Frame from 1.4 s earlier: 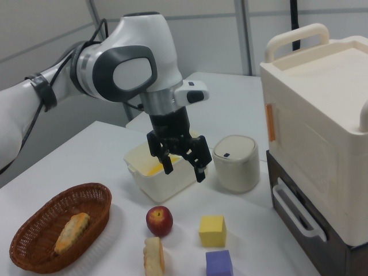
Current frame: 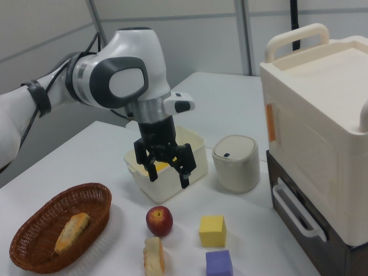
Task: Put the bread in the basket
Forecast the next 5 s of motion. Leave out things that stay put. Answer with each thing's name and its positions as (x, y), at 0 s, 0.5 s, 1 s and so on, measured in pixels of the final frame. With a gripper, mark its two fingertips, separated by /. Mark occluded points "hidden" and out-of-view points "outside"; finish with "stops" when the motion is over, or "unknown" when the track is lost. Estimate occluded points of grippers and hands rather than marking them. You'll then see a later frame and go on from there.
thick bread slice: (154, 258) (154, 258) (154, 258) (154, 258) (154, 258) (152, 259) (136, 249) (104, 224) (85, 205) (98, 200) (98, 201)
gripper: (185, 187)/(156, 181) (182, 204)/(154, 198) (177, 216)/(149, 210) (175, 231)/(146, 225) (166, 252)/(138, 247) (154, 256)/(144, 254) (142, 245)/(137, 244) (109, 216)/(106, 215) (73, 197)/(71, 197) (79, 185)/(60, 182) (130, 173)/(107, 168)

